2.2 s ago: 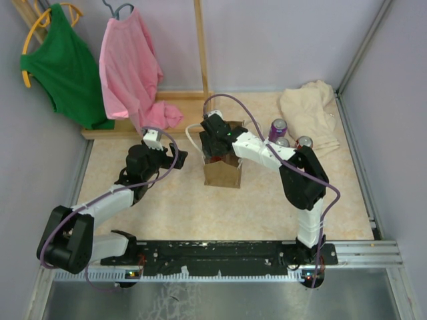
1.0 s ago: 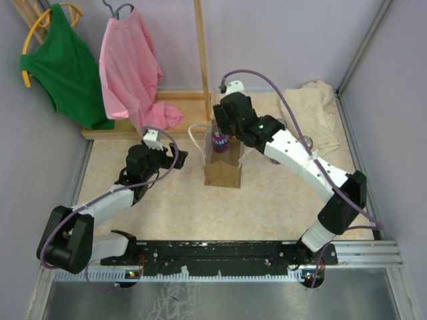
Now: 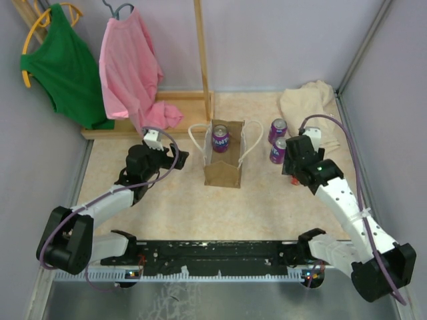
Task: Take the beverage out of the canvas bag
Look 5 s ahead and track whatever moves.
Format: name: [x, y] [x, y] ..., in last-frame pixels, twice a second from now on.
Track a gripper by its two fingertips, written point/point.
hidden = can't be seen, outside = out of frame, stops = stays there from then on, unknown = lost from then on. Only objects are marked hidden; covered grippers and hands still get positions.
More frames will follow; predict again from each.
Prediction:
robot's right gripper: [292, 167]/[310, 169] [289, 165]/[305, 169] [286, 166]/[303, 170] [285, 163]/[308, 170] [296, 125]/[321, 135] [241, 113]/[266, 112] [220, 120]/[235, 117] [214, 129]/[235, 125] [213, 136]/[234, 132] [212, 140]/[232, 135] [212, 140]/[229, 136]

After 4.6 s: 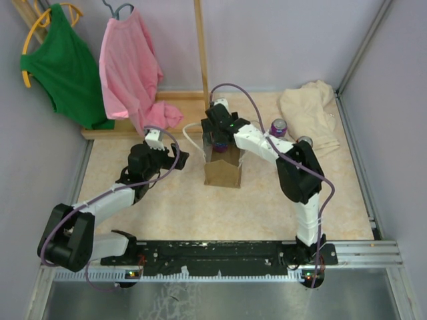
purple soda can: [220, 139] [220, 139] [220, 139] [218, 122] hidden hidden [280, 152] [271, 167] [267, 169] stops
robot's right gripper: [211, 140]/[232, 135] [214, 140]/[228, 136] [214, 139]/[228, 136] [211, 129]/[226, 125] [219, 95]/[237, 91] [281, 91]/[302, 92] [277, 150]/[296, 150] [264, 164]/[282, 163] [260, 167]/[276, 166] [260, 165]/[276, 165] [258, 163]/[280, 162]

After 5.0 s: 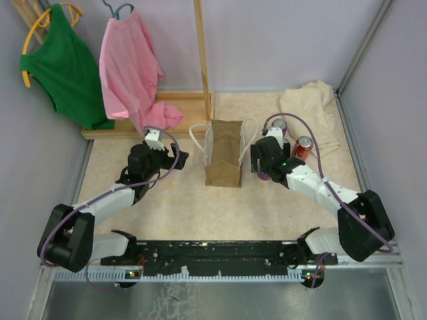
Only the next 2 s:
robot's left gripper: [169, 150]/[187, 154] [167, 147]/[186, 151] [157, 146]/[177, 147] [145, 149]/[167, 148] [142, 151]/[164, 149]
robot's right gripper: [258, 163]/[280, 162] [276, 132]/[302, 136] [356, 137]/[374, 159] [348, 143]/[364, 164] [348, 142]/[365, 163]

